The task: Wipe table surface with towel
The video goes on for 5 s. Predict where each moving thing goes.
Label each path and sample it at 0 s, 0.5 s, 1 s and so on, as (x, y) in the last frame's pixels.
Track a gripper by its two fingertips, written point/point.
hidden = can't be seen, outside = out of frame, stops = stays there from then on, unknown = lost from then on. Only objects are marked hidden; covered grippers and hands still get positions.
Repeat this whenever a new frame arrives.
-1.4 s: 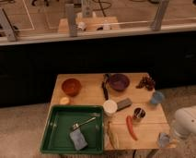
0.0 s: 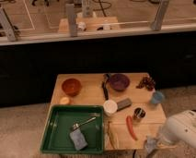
blue-gray towel: (151, 144) (161, 144) (159, 138) (152, 134) (146, 134) (150, 140) (158, 141) (157, 133) (146, 132) (149, 138) (160, 142)
robot's right gripper: (157, 143)/(156, 140) (167, 147)/(166, 144) (168, 139)/(168, 136) (158, 132)/(157, 129) (150, 132)/(150, 129) (153, 140)/(153, 137) (167, 143)/(167, 141) (163, 134)/(163, 132) (150, 130)/(149, 127) (151, 138)/(150, 135) (169, 147)/(168, 144)

